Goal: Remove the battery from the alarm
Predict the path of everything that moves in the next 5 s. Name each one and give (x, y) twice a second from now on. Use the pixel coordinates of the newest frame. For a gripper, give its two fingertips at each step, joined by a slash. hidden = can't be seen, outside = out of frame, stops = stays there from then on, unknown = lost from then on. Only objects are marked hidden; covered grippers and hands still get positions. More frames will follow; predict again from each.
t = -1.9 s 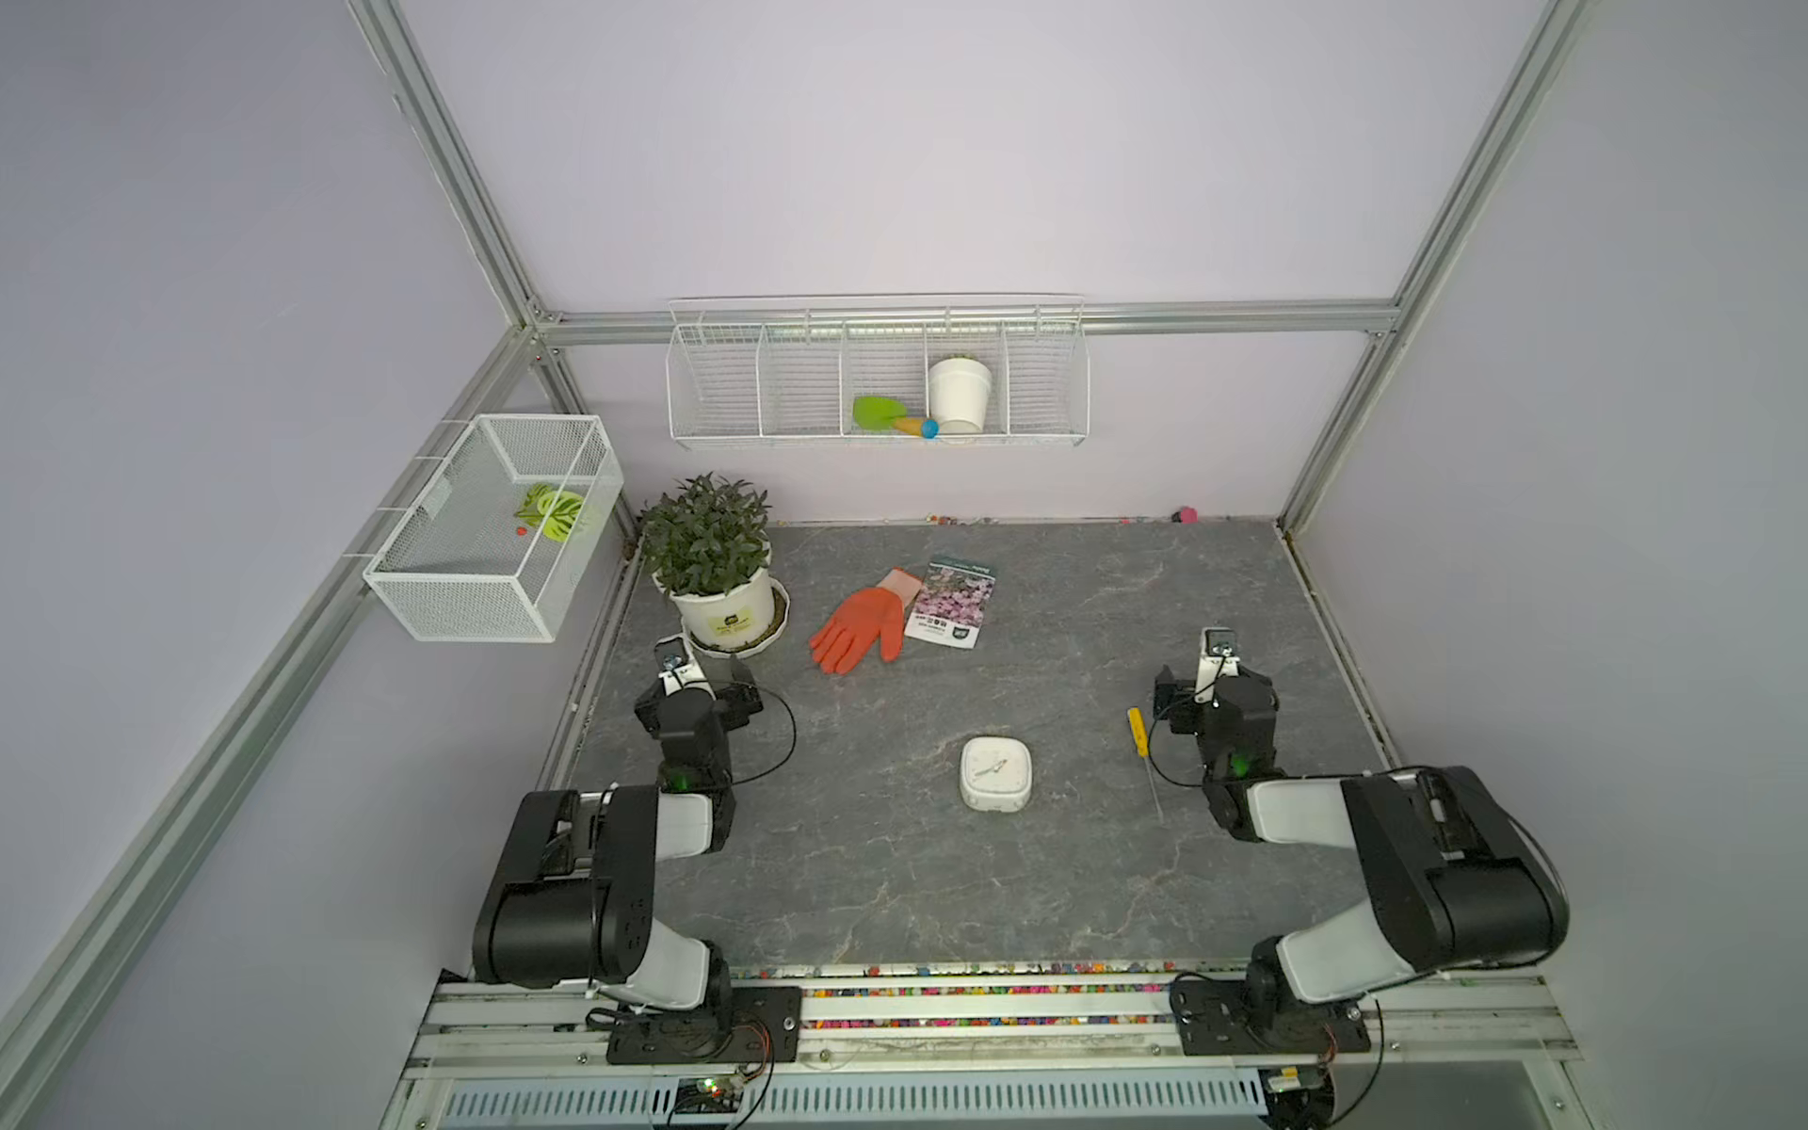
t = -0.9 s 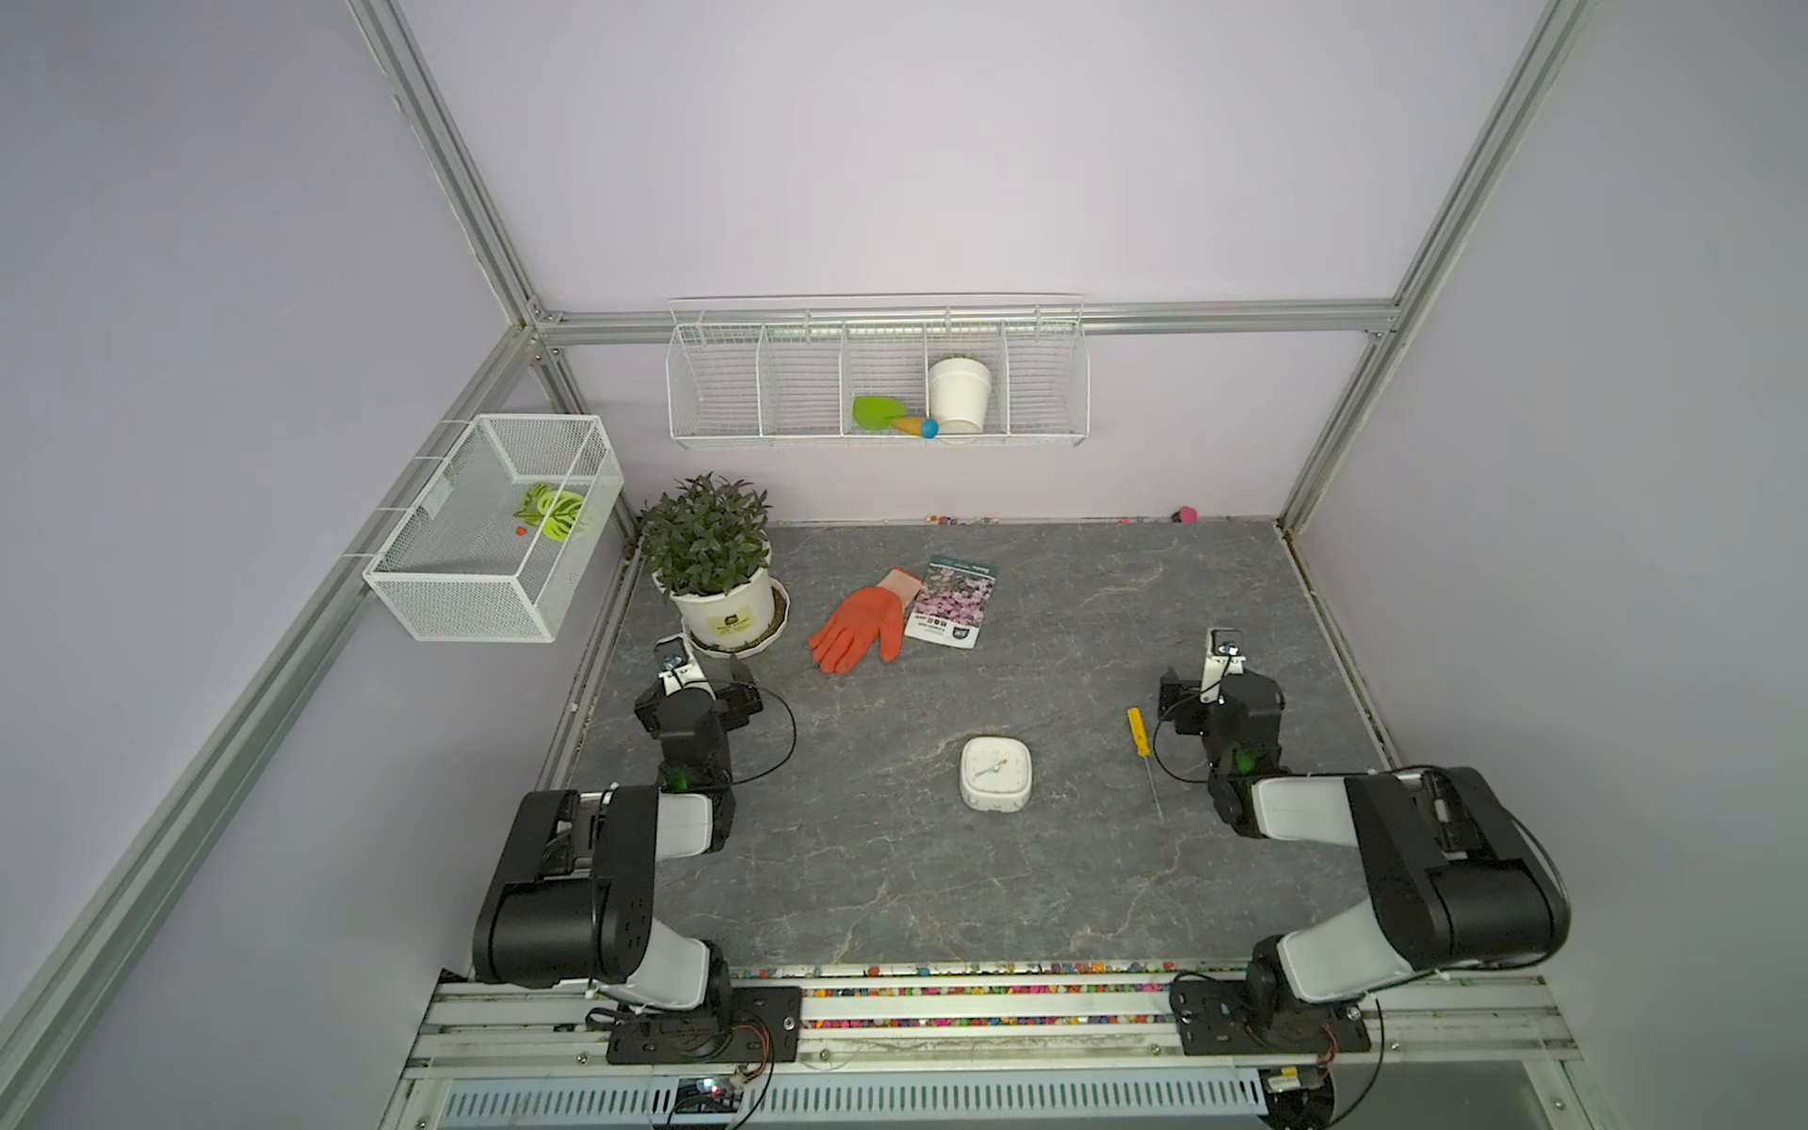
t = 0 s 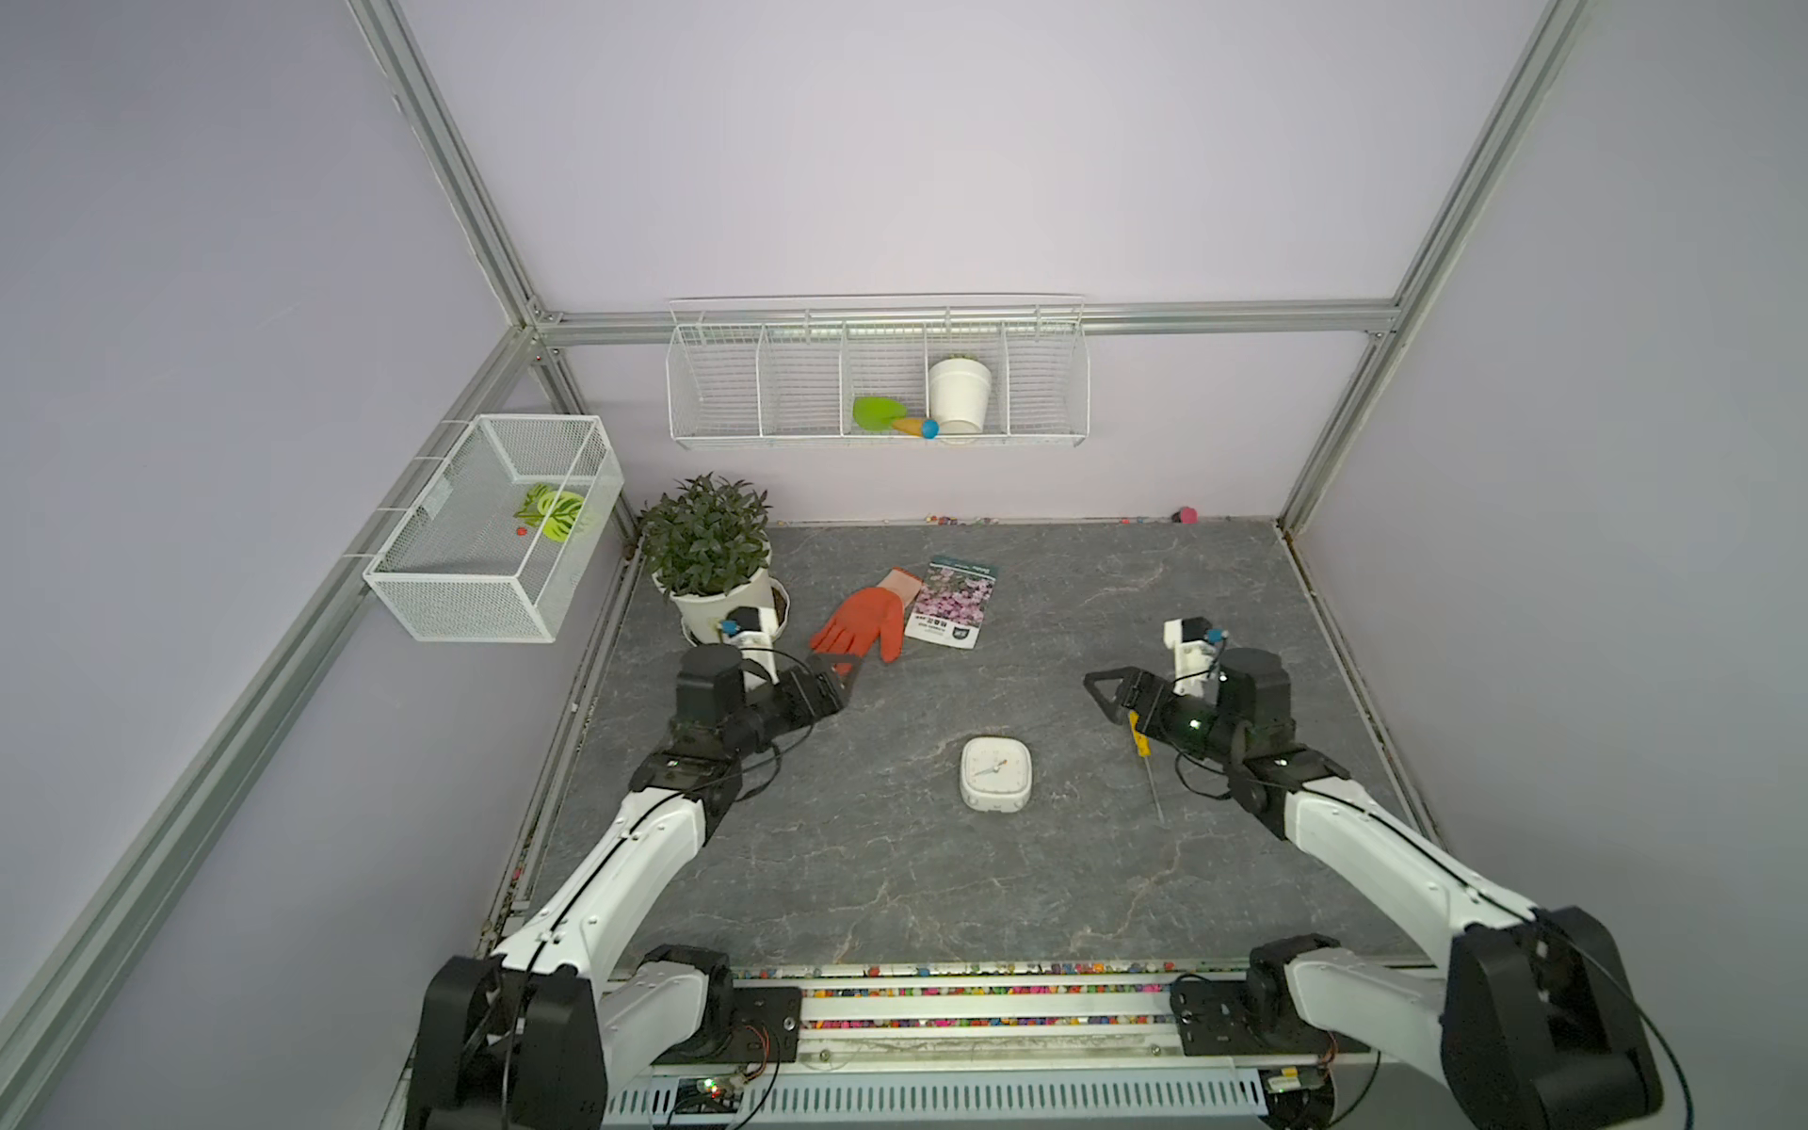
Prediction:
white square alarm clock: (994, 774) (994, 774) (992, 774) (989, 768) (992, 765) (1005, 763) (1009, 739) (998, 733) (990, 737) (994, 720) (994, 715)
robot's left gripper: (812, 679)/(858, 660) (924, 769)/(955, 752) (956, 769)/(971, 759) (956, 760)/(967, 752) (953, 765)/(967, 755) (942, 761)/(966, 744) (904, 701)/(946, 666) (946, 735)/(978, 686) (969, 744)/(993, 704) (978, 733)/(994, 709) (976, 713)/(994, 699)
robot's right gripper: (1087, 678)/(1122, 698) (1023, 748)/(1051, 784) (995, 745)/(1016, 783) (989, 747)/(1003, 778) (1000, 745)/(1014, 764) (1005, 749)/(1021, 762) (1008, 757)/(1031, 740) (1001, 767)/(1021, 738) (988, 762)/(1006, 733) (987, 759)/(1009, 721) (1027, 742)/(1084, 700)

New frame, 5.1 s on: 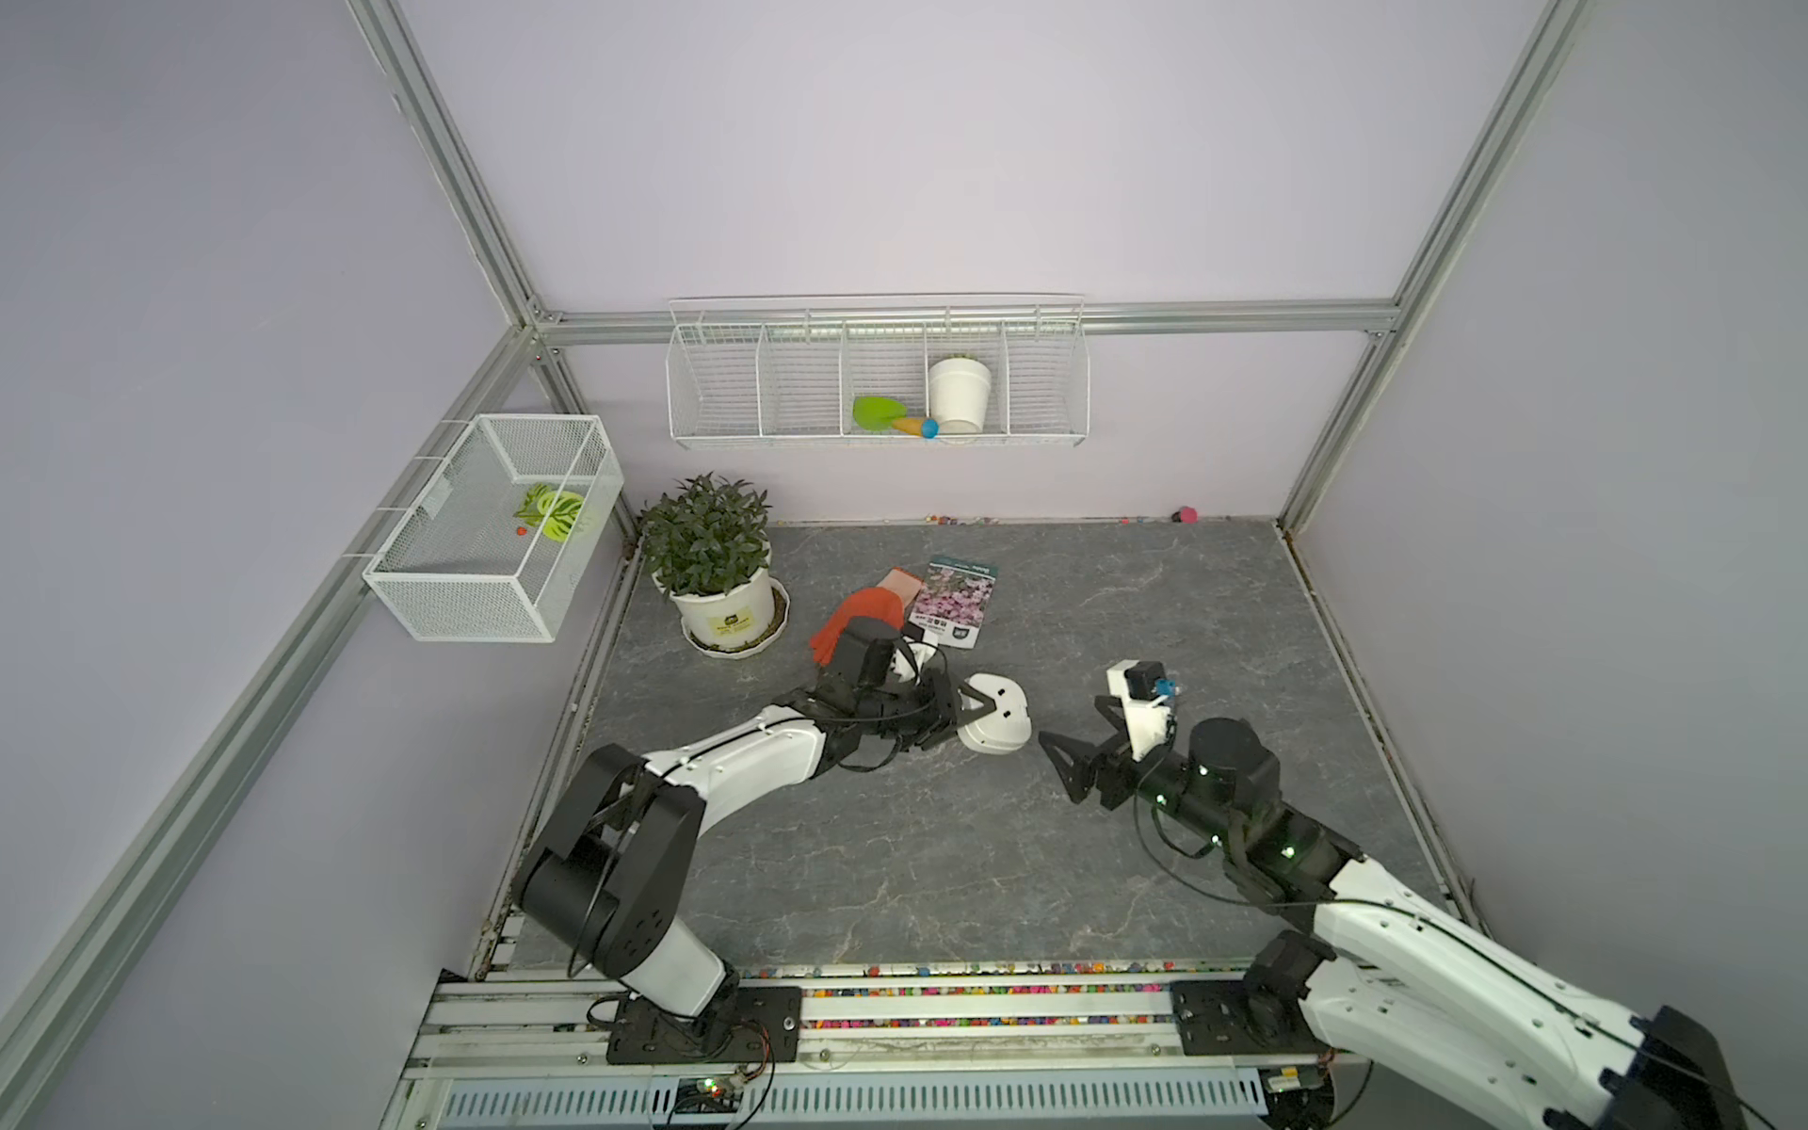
white square alarm clock: (994, 715) (989, 754) stops
small white battery cover: (1009, 715) (1003, 751) (1006, 751) (1008, 748) (1006, 746) (1006, 746) (1007, 742) (1022, 735) (1055, 750) hidden hidden
robot's left gripper: (976, 722)/(994, 708) (972, 762)/(989, 750) (975, 760)/(992, 749) (975, 759)/(993, 749) (973, 756)/(990, 745) (972, 755)/(989, 744) (972, 755)/(989, 744) (972, 755)/(990, 745) (950, 761)/(982, 744) (912, 741)/(953, 723) (962, 711)/(994, 701)
robot's right gripper: (1039, 735)/(1091, 706) (1037, 746)/(1057, 769) (1017, 733)/(1029, 751) (1012, 736)/(1021, 749) (1009, 732)/(1017, 745) (1008, 731)/(1015, 744) (1007, 733)/(1016, 745) (1020, 722)/(1029, 734) (1045, 743)/(1059, 754) (1017, 767)/(1042, 778) (971, 780)/(995, 794)

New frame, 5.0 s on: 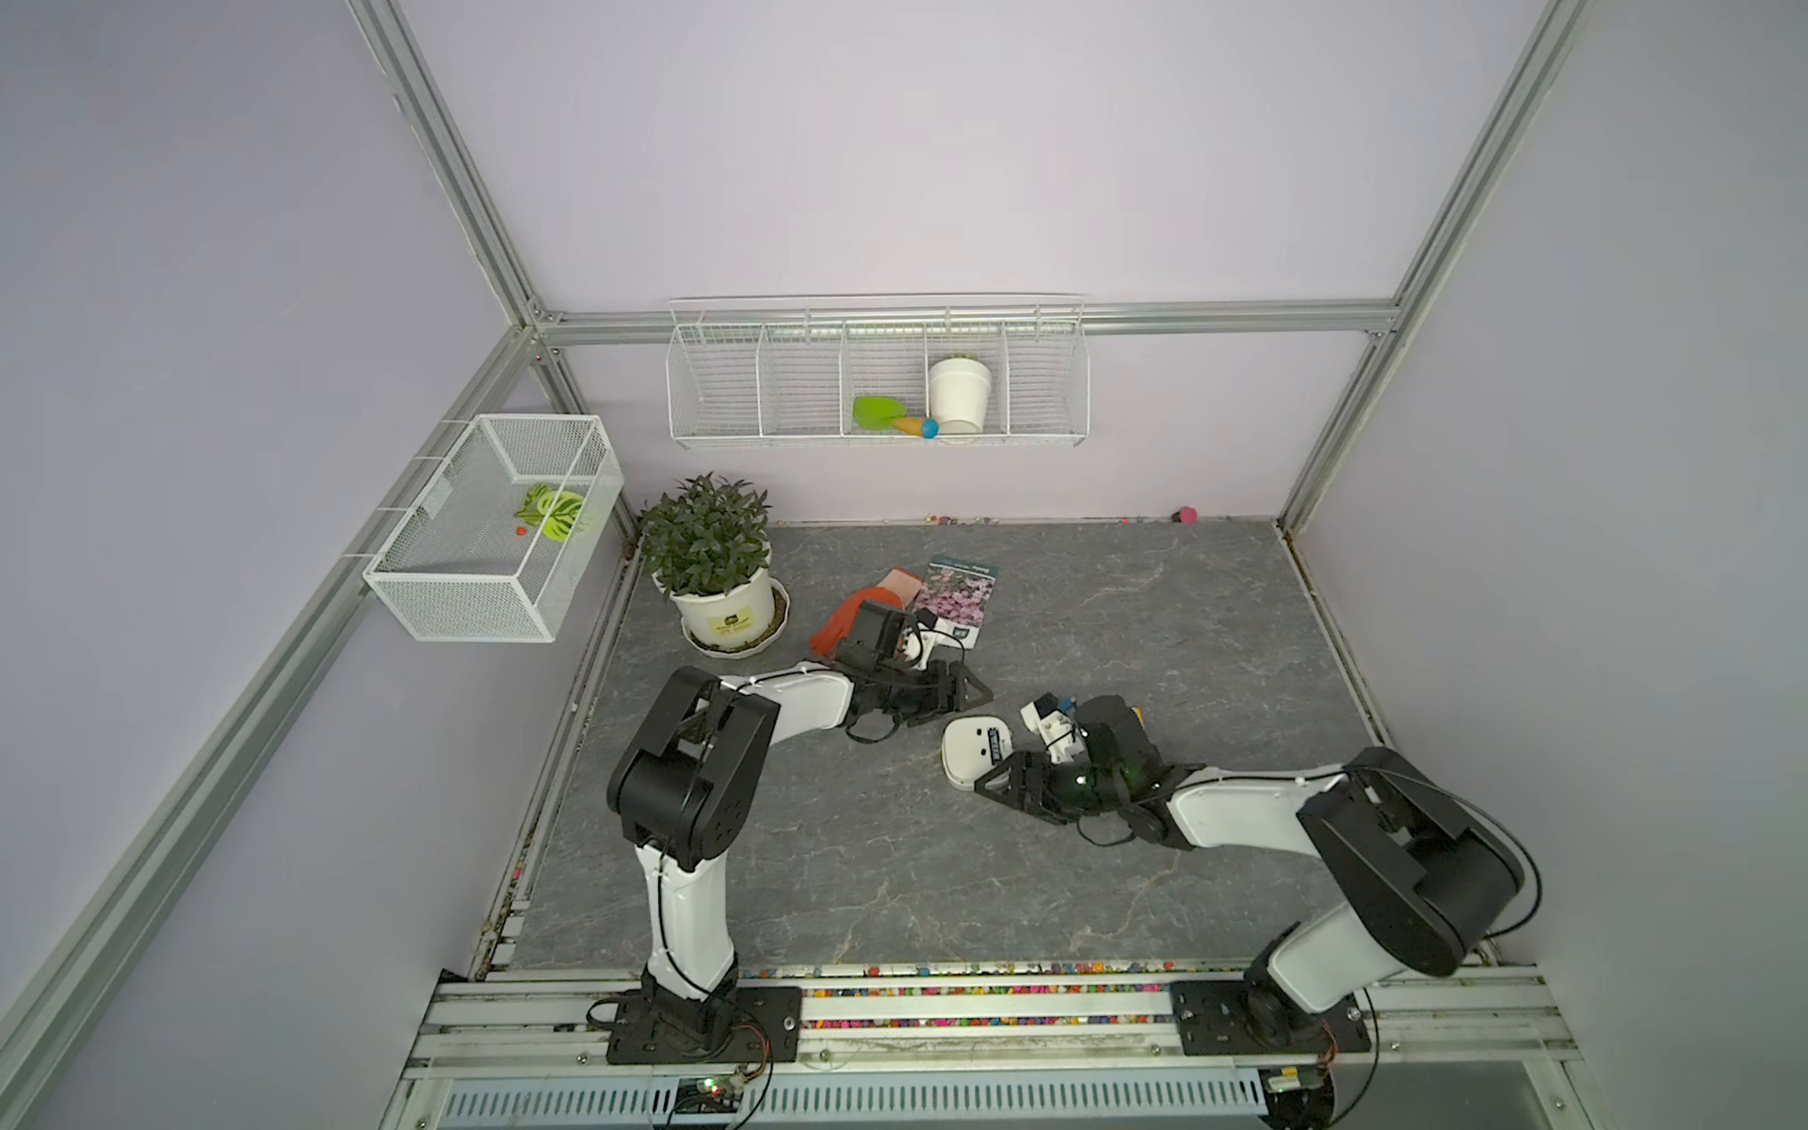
small black battery: (994, 746) (992, 743) (994, 745) (993, 744) (988, 750) (981, 764) (980, 766) (967, 781) stops
robot's left gripper: (961, 708)/(993, 698) (954, 736)/(986, 726) (948, 757)/(980, 744) (937, 775)/(970, 762) (953, 792)/(978, 779) (925, 752)/(951, 737) (931, 812)/(958, 798) (920, 771)/(943, 754) (927, 752)/(953, 735) (890, 703)/(931, 689) (881, 711)/(924, 699)
robot's right gripper: (972, 782)/(996, 796) (977, 772)/(1001, 788) (996, 761)/(1023, 776) (995, 714)/(1024, 720) (980, 732)/(1007, 737) (980, 769)/(1009, 772) (964, 716)/(991, 716) (960, 755)/(986, 753) (1023, 738)/(1057, 740) (1135, 733)/(1168, 736) (1129, 737)/(1143, 738)

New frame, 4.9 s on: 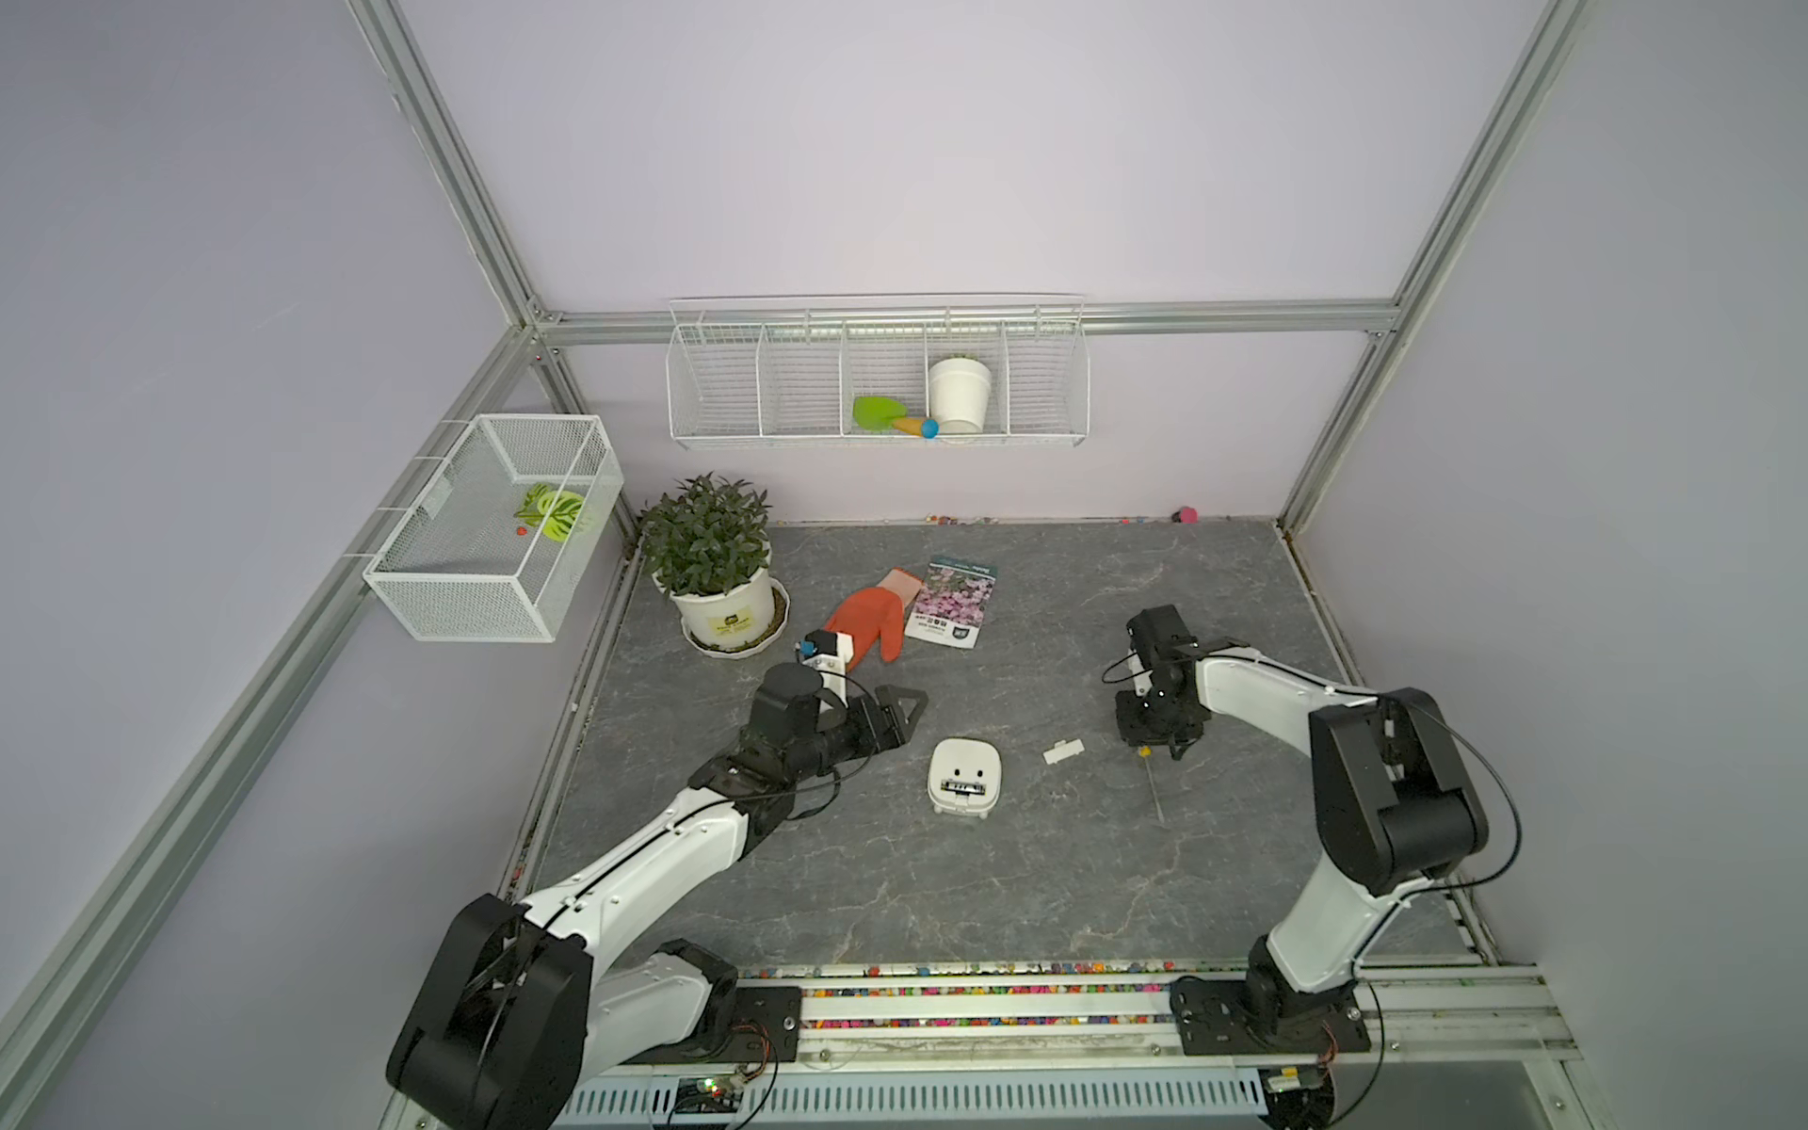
yellow-handled screwdriver: (1144, 754) (1120, 724) (1088, 715) (1090, 706) (1071, 695) (1077, 701) (1083, 710) (1075, 715) (1074, 712) (1058, 733) (1053, 734)
robot's left gripper: (881, 710)/(925, 698) (957, 715)/(997, 725) (1062, 722)/(1095, 739) (1089, 739)/(1091, 740) (1061, 729)/(1063, 732) (1069, 747)/(1069, 749) (967, 704)/(993, 722) (903, 777)/(938, 767) (948, 797)/(977, 789) stops
robot's right gripper: (1127, 737)/(1147, 738) (1125, 688)/(1137, 690) (1081, 690)/(1092, 693) (1086, 683)/(1096, 686) (1089, 674)/(1104, 673) (1048, 702)/(1049, 692) (1067, 679)/(1072, 675) (1041, 705)/(1051, 705) (1048, 697)/(1059, 699) (1037, 719)/(1048, 720) (1032, 717)/(1043, 719)

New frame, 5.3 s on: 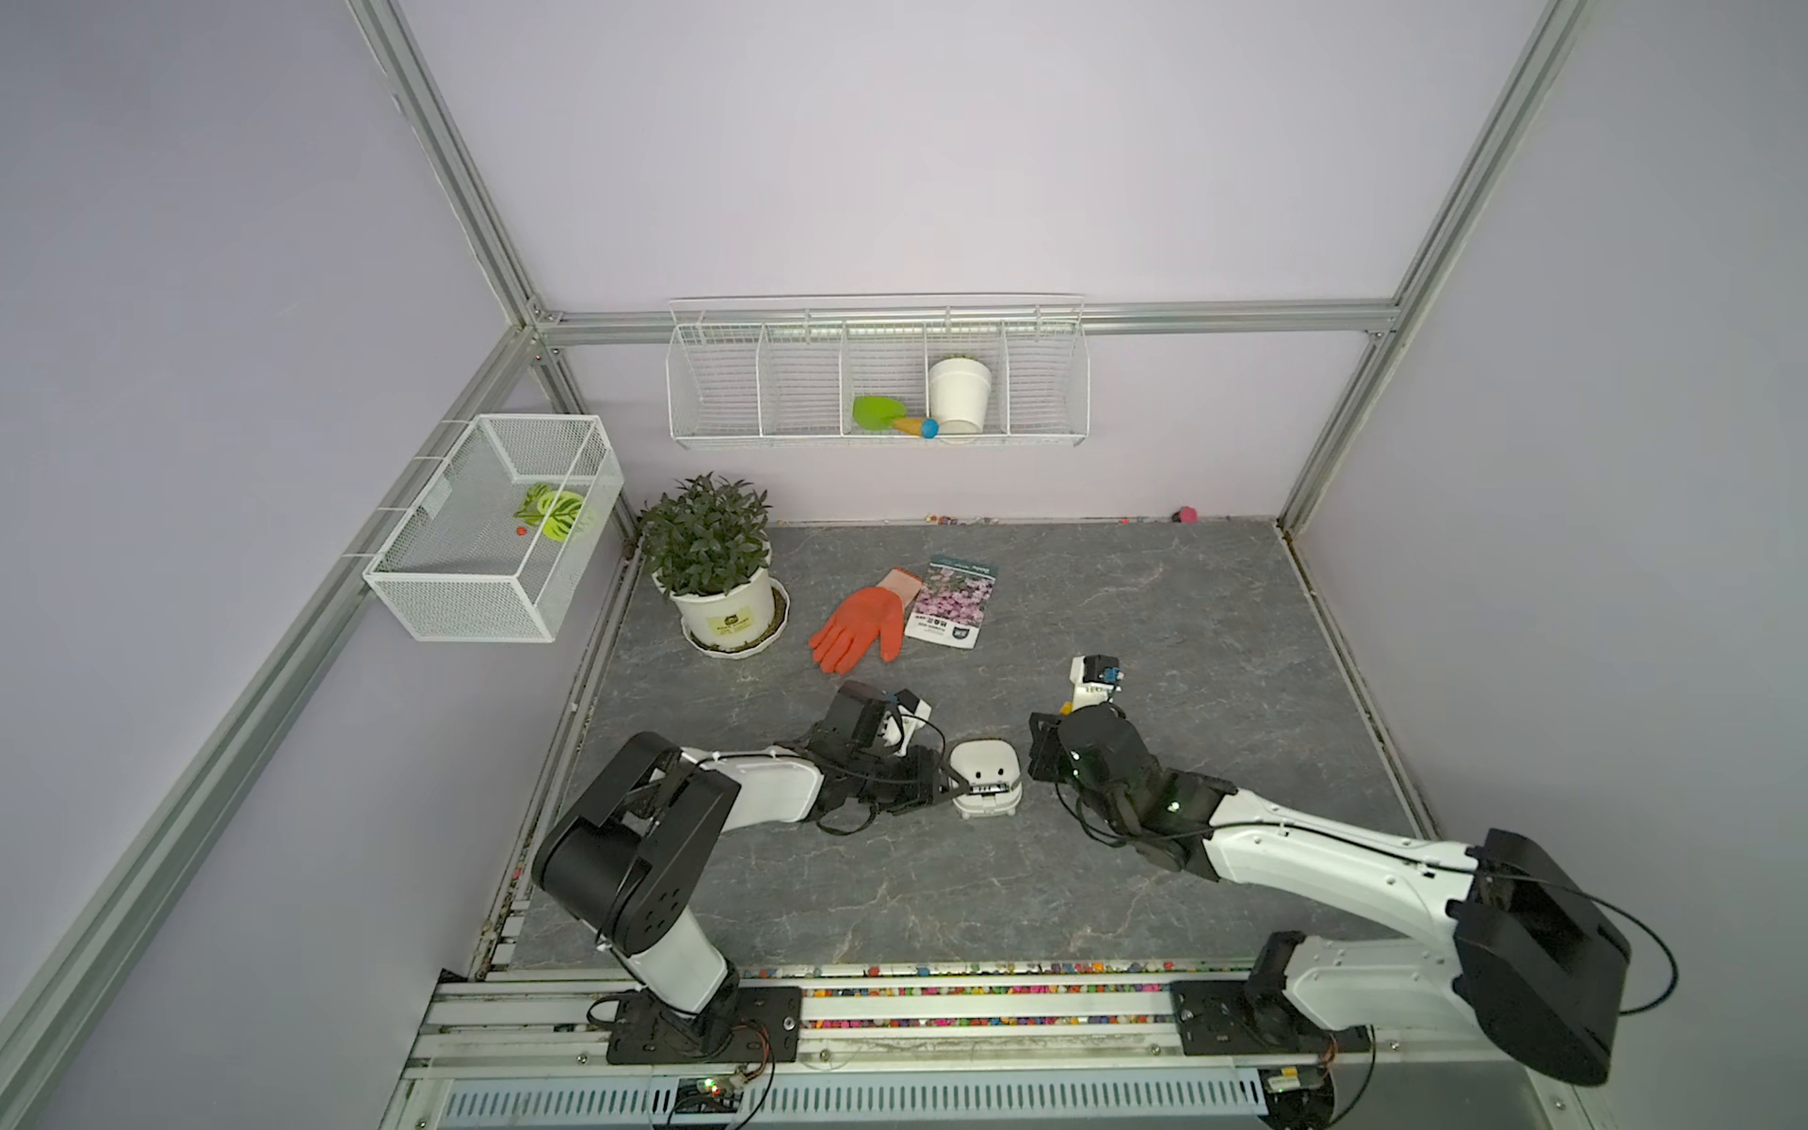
yellow-handled screwdriver: (1051, 734) (1049, 738) (1049, 740) (1072, 729) (1093, 718) hidden (1133, 751) (1133, 751) (1133, 751) hidden (1133, 751)
robot's right gripper: (1031, 716)/(1042, 718) (1027, 716)/(1039, 719) (1033, 718)/(1044, 723) (1033, 702)/(1043, 707) (1100, 701)/(1112, 705) (1135, 737)/(1149, 737) (1116, 752)/(1135, 750) (1099, 739)/(1137, 736) (1040, 775)/(1064, 743) (1011, 813)/(1019, 779) (998, 808)/(1004, 780)

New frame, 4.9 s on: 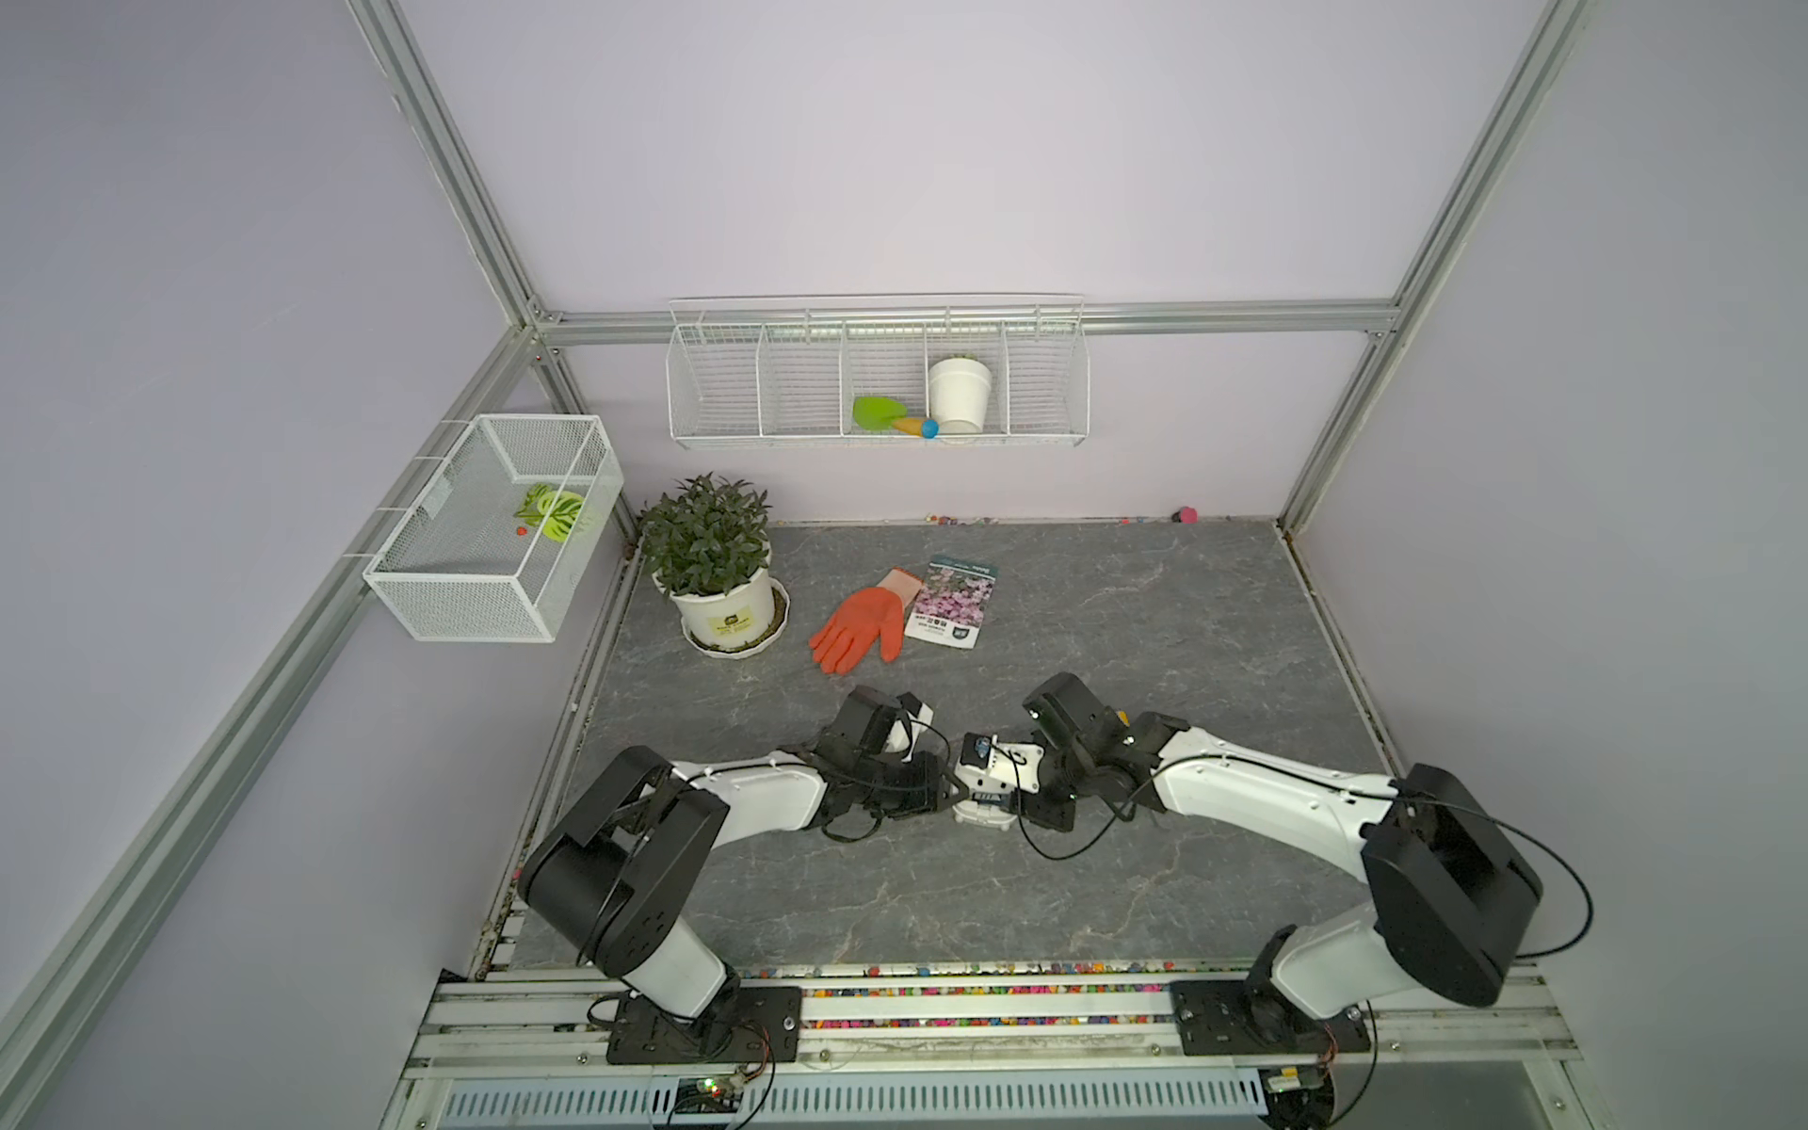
white square alarm clock: (989, 785) (983, 783) (983, 783) (983, 783) (983, 783) (983, 783) (983, 783) (983, 783) (983, 778) (978, 771) (960, 760)
robot's left gripper: (946, 799)/(966, 794) (944, 798)/(965, 793) (944, 797)/(965, 793) (940, 798)/(967, 791) (915, 745)/(958, 737) (881, 743)/(927, 733) (883, 731)/(930, 722) (956, 705)/(988, 701) (988, 726)/(1012, 722) (975, 733)/(1002, 730) (950, 755)/(979, 751)
robot's right gripper: (999, 807)/(1005, 778) (996, 812)/(1001, 788) (991, 805)/(995, 789) (996, 797)/(999, 787) (1092, 728)/(1099, 721) (1109, 762)/(1117, 756) (1097, 776)/(1121, 759) (1017, 831)/(1059, 776) (993, 824)/(1037, 774) (1015, 790)/(1064, 752) (993, 757)/(1040, 720)

